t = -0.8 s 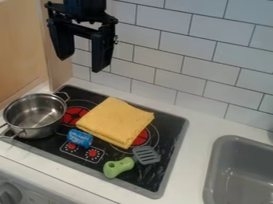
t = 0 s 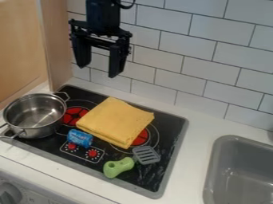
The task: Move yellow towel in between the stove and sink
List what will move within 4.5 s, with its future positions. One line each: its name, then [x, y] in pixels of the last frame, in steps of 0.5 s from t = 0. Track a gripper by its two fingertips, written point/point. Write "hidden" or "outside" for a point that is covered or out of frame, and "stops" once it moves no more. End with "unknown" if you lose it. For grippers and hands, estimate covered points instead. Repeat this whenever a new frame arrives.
yellow towel: [116, 122] [116, 122] [116, 122] [116, 122] [116, 122] [120, 123] [137, 126] [165, 134] [176, 139] [181, 142]
black robot gripper: [82, 67]/[113, 77] [96, 86]/[125, 97] [100, 99]/[128, 111] [103, 106]/[130, 117] [105, 113]/[133, 123] [111, 119]/[139, 129] [129, 120]/[156, 131] [157, 128]/[184, 142] [168, 132]/[196, 147] [174, 132]/[202, 147]

